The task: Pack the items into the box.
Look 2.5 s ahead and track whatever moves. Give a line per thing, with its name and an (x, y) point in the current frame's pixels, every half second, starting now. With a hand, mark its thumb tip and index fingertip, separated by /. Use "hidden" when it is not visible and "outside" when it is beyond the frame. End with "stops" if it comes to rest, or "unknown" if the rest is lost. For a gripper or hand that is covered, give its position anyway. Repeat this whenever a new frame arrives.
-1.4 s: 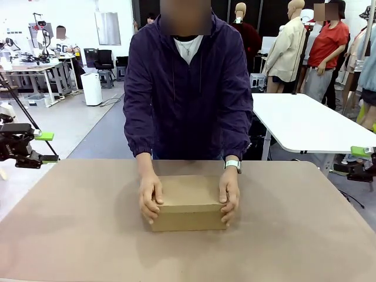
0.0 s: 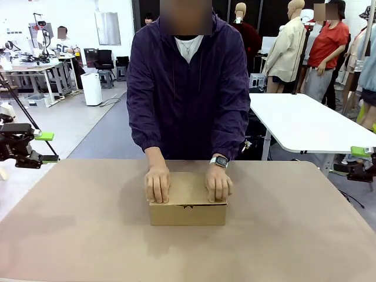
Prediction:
hand on the left: (169, 189)/(166, 202) (170, 184)/(167, 195) (172, 179)/(167, 188) (162, 174)/(158, 183) (152, 169)/(149, 178) (146, 166)/(144, 175)
hand on the right: (207, 189)/(211, 202) (207, 182)/(214, 193) (207, 175)/(216, 185) (208, 172)/(215, 181) (210, 169)/(214, 178) (210, 167)/(213, 176)

